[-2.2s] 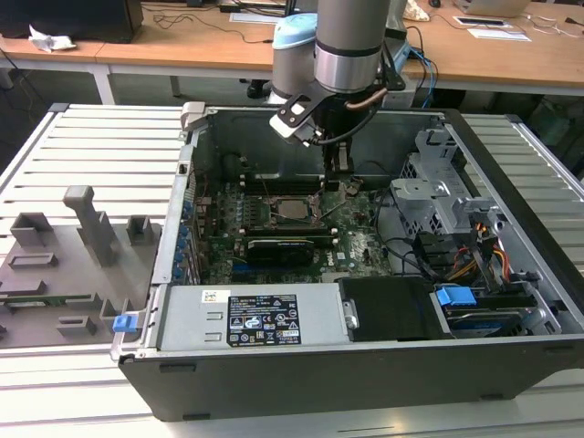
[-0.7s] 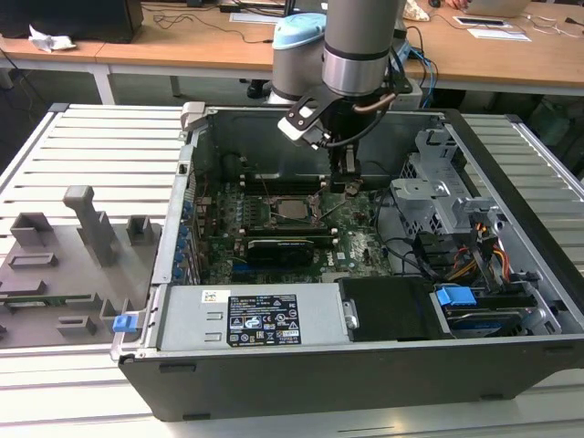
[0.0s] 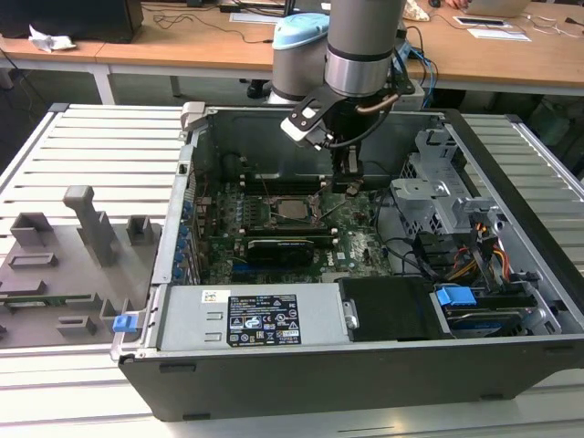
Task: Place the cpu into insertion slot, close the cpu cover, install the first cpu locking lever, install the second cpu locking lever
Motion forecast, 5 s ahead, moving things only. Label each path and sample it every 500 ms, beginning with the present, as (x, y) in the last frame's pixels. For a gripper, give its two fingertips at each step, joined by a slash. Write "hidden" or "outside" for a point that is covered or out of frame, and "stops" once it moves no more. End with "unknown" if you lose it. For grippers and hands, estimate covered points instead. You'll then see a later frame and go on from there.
gripper: (339, 192)/(339, 192) (343, 192)/(343, 192) (345, 191)/(345, 191) (347, 190)/(347, 190) (349, 190)/(349, 190) (352, 190)/(351, 190) (356, 190)/(355, 190) (355, 195)/(355, 195) (354, 195)/(354, 195) (352, 195)/(352, 195) (347, 195)/(347, 195)

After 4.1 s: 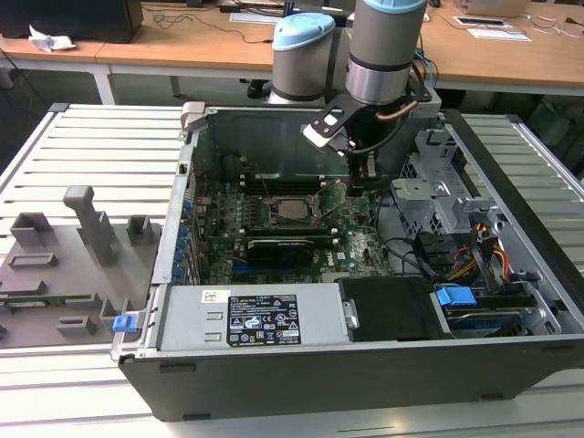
metal CPU socket cover: (329, 199) (327, 198) (325, 197) (323, 197) (321, 196) (320, 195) (319, 195) (318, 195) stops
gripper: (354, 195)/(354, 195) (351, 195)/(351, 195) (346, 195)/(346, 195) (343, 195)/(343, 195) (340, 195)/(340, 195) (339, 195)/(339, 195) (337, 195)/(337, 195) (335, 195)/(335, 195) (333, 195)/(333, 195) (331, 195)/(331, 195) (327, 195)/(327, 195)

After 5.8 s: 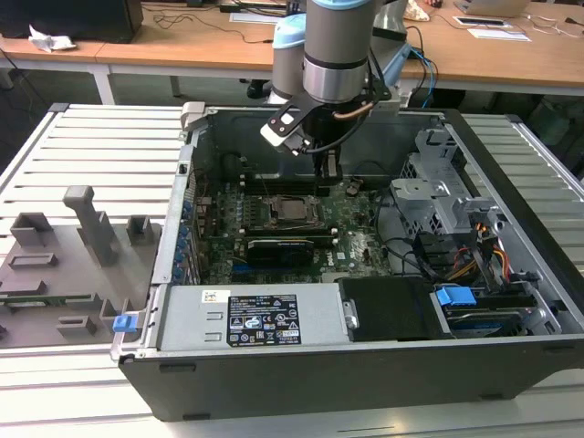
gripper: (321, 196)/(321, 195) (314, 197)/(314, 197) (308, 201)/(308, 200) (299, 203)/(299, 202) (298, 204)/(298, 203) (296, 205)/(296, 205) (294, 206)/(294, 206) (293, 207)/(293, 206) stops

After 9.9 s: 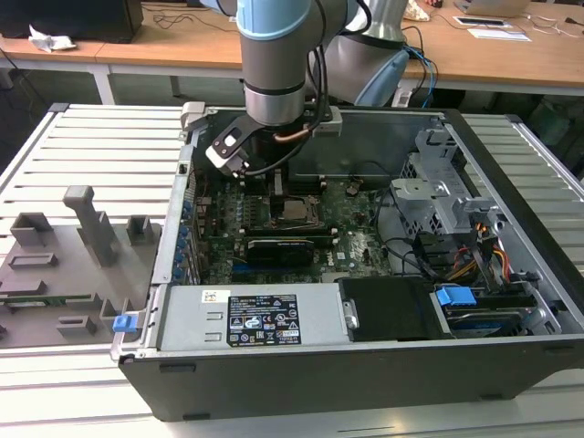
gripper: (278, 210)/(278, 210) (276, 211)/(276, 211) (275, 211)/(275, 211) (276, 210)/(276, 210) (277, 212)/(277, 212) (279, 213)/(279, 213) (282, 210)/(281, 210) (290, 209)/(290, 209) (294, 209)/(294, 209) stops

